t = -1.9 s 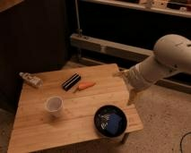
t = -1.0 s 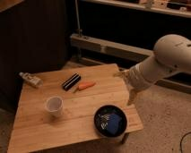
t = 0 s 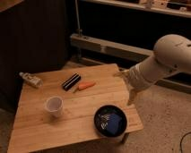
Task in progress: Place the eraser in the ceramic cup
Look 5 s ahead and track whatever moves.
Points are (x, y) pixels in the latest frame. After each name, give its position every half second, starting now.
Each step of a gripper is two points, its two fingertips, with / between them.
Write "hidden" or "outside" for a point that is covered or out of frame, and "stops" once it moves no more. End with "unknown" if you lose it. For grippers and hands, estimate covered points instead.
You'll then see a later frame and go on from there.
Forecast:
robot's right gripper: (126, 104)/(112, 78) (127, 103)/(112, 78) (115, 85)/(100, 65) (105, 75)/(90, 57) (98, 69)/(84, 52) (99, 69)/(85, 52) (95, 71)/(82, 55) (85, 69)/(72, 53) (74, 72)/(60, 58) (70, 76)/(56, 64) (65, 82)/(52, 70)

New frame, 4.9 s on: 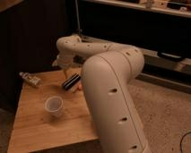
black and white striped eraser: (71, 82) (71, 82) (71, 82) (71, 82) (71, 82) (71, 82) (71, 82) (70, 82) (73, 76) (77, 70) (81, 63)
robot's right gripper: (66, 80)/(52, 68) (66, 85)/(53, 74) (69, 88)/(57, 76) (70, 90)/(58, 78) (70, 91)/(59, 80) (69, 91)/(58, 80) (70, 91)/(58, 81) (66, 90)/(61, 85) (66, 86)/(65, 85) (78, 75)/(77, 73) (75, 65)/(74, 64)

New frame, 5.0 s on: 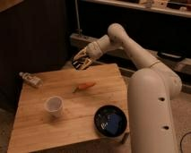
black and white striped eraser: (81, 63) (78, 61) (76, 58) (71, 61) (63, 69) (55, 80) (48, 91) (38, 111) (31, 120) (37, 109) (49, 94)
robot's right gripper: (75, 65)/(74, 64) (71, 61)/(69, 59) (71, 61)/(70, 59) (66, 65)/(65, 63) (59, 74)/(58, 72) (53, 83)/(51, 81) (46, 93)/(44, 92) (36, 116)/(34, 114) (29, 125)/(27, 123) (37, 104)/(35, 102) (53, 94)/(52, 92)

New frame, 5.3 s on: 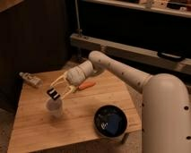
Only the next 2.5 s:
black and white striped eraser: (53, 94) (51, 100) (51, 98) (51, 99) (52, 100) (53, 103)
robot's right gripper: (52, 97)/(50, 95) (51, 100)/(49, 98) (50, 98)/(49, 96) (51, 101)/(47, 96) (57, 108)/(43, 90) (58, 109)/(42, 88)

